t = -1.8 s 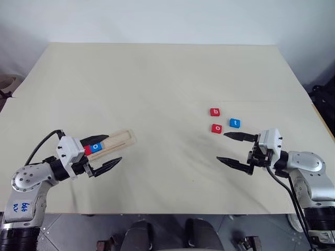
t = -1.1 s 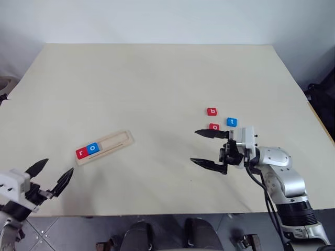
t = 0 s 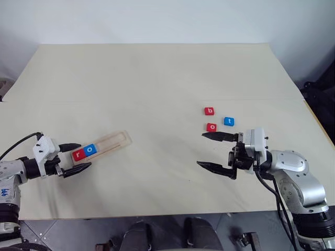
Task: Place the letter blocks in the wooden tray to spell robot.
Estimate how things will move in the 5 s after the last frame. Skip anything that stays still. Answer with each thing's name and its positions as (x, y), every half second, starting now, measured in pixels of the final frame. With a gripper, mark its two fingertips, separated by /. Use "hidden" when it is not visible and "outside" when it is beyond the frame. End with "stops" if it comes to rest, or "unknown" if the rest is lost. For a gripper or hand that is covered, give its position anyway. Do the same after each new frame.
wooden tray: (102, 148) (106, 148) (152, 150) (177, 152) (180, 152) (180, 153) (178, 152) (177, 152) (176, 153) (172, 153) (173, 153)
red letter r block: (79, 155) (84, 155) (132, 151) (157, 149) (159, 150) (159, 151) (157, 152) (156, 152) (155, 152) (151, 152) (152, 152)
blue letter o block: (90, 150) (95, 150) (142, 150) (167, 149) (169, 150) (169, 151) (168, 151) (166, 151) (165, 151) (162, 152) (163, 152)
red letter b block: (209, 111) (211, 111) (215, 112) (216, 112) (216, 113) (216, 113) (215, 112) (213, 112) (212, 111) (208, 110) (215, 119)
red letter o block: (211, 127) (214, 127) (217, 129) (218, 129) (218, 129) (218, 129) (216, 129) (215, 128) (214, 128) (209, 127) (210, 127)
blue letter t block: (229, 121) (231, 122) (235, 123) (236, 123) (236, 124) (236, 124) (234, 123) (233, 122) hidden hidden (230, 121)
left gripper: (82, 145)/(92, 163) (88, 145)/(96, 163) (138, 143)/(140, 162) (163, 141)/(162, 163) (143, 135)/(146, 157) (121, 133)/(129, 155) (124, 132)/(134, 154) (126, 132)/(137, 153) (129, 132)/(139, 154) (129, 133)/(140, 156) (133, 133)/(143, 156)
right gripper: (202, 134)/(196, 162) (207, 133)/(201, 159) (232, 148)/(222, 173) (252, 160)/(239, 183) (266, 156)/(248, 176) (276, 150)/(255, 166) (251, 124)/(232, 134) (235, 112)/(217, 119) (220, 107)/(205, 111) (214, 108)/(203, 111) (219, 117)/(208, 121)

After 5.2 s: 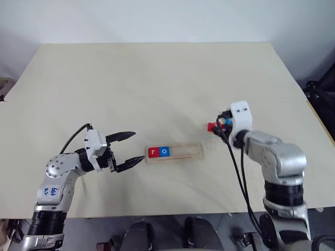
red letter b block: (221, 125) (220, 149) (219, 150) (220, 150) (220, 148) (200, 144) (180, 148) (176, 149) (177, 150) stops
left gripper: (136, 133)/(146, 156) (140, 135)/(147, 159) (139, 135)/(146, 159) (139, 139)/(146, 165) (140, 141)/(146, 168) (141, 141)/(146, 168) (143, 143)/(148, 169) (144, 143)/(149, 168) (145, 141)/(151, 166) (144, 136)/(151, 160) (142, 136)/(149, 160)
right gripper: (224, 124)/(212, 128) (225, 147)/(212, 151) (239, 137)/(227, 155) (225, 138)/(222, 158) (218, 141)/(219, 155) (199, 138)/(200, 150) (179, 142)/(180, 154) (193, 140)/(190, 154) (225, 136)/(215, 154) (255, 143)/(238, 158) (252, 128)/(233, 140)

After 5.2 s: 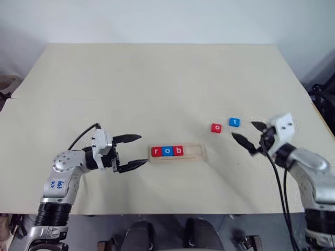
red letter o block: (216, 128) (216, 128) (215, 128) (217, 130) (222, 140) (222, 150) (221, 150) (221, 150) (206, 147) (187, 146) (186, 148)
right gripper: (251, 122)/(231, 132) (239, 120)/(221, 126) (227, 123)/(212, 127) (222, 128)/(210, 131) (227, 138)/(214, 142) (228, 145)/(216, 155) (231, 141)/(227, 163) (222, 142)/(223, 157) (205, 141)/(206, 154) (188, 140)/(189, 152) (185, 139)/(187, 155)

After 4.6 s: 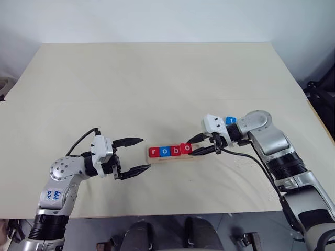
blue letter t block: (231, 121) (231, 121) (230, 121) (230, 121) (231, 121) (234, 122) (234, 122) (233, 122) (233, 122) (228, 135) (222, 152)
right gripper: (186, 142)/(188, 154) (184, 139)/(187, 156) (189, 138)/(189, 146) (189, 140)/(189, 143) (192, 145)/(192, 146) (228, 144)/(220, 152) (262, 141)/(244, 155) (253, 131)/(235, 138) (239, 119)/(226, 121) (234, 134)/(223, 136) (229, 151)/(215, 153)

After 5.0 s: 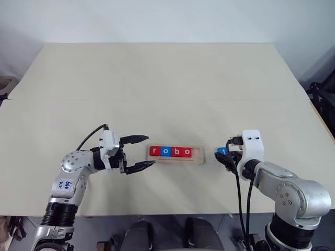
blue letter t block: (222, 152) (224, 152) (225, 152) (214, 151) (202, 150) (198, 152) stops
right gripper: (229, 151)/(215, 153) (234, 139)/(224, 156) (222, 142)/(224, 164) (212, 143)/(213, 161) (202, 144)/(203, 158) (199, 148)/(199, 158) (202, 152)/(202, 158) (205, 156)/(205, 158) (203, 157)/(203, 158) (200, 157)/(200, 158) (198, 157)/(198, 158)

